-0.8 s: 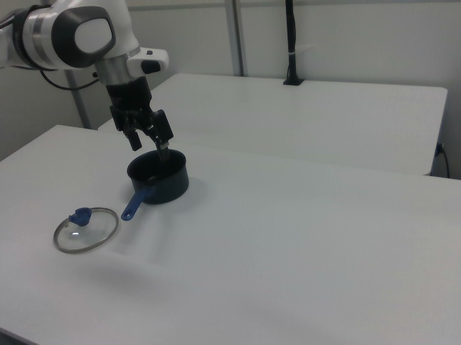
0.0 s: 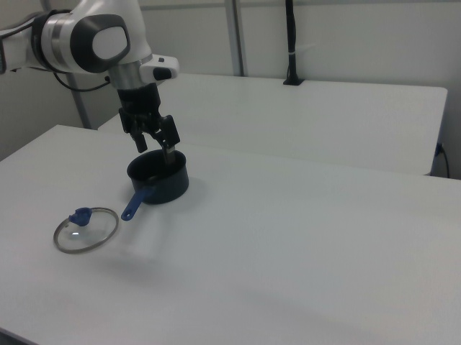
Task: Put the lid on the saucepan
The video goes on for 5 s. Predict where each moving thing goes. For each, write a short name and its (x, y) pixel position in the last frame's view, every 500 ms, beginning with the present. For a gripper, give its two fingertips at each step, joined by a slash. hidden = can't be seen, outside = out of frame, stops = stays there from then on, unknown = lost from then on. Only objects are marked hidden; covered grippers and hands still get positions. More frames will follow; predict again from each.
glass lid with blue knob: (86, 230) (86, 230) (86, 230) (86, 230) (86, 220) (86, 205) (101, 190) (127, 174) (152, 158) (151, 160) (149, 163)
robot gripper: (143, 152)/(171, 162) (87, 146)/(117, 156) (73, 174)/(102, 181) (67, 208)/(94, 212) (67, 207)/(91, 211) (70, 193)/(90, 198) (87, 179)/(104, 183) (114, 164)/(129, 168) (141, 149)/(155, 154) (141, 153)/(155, 157) (139, 157)/(155, 161)

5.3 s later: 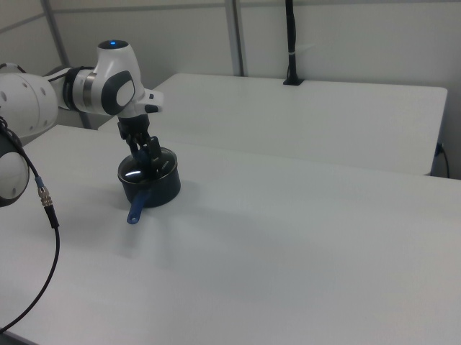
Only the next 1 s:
robot gripper: (138, 160)/(154, 164) (125, 149)/(146, 154) (112, 138)/(138, 144)

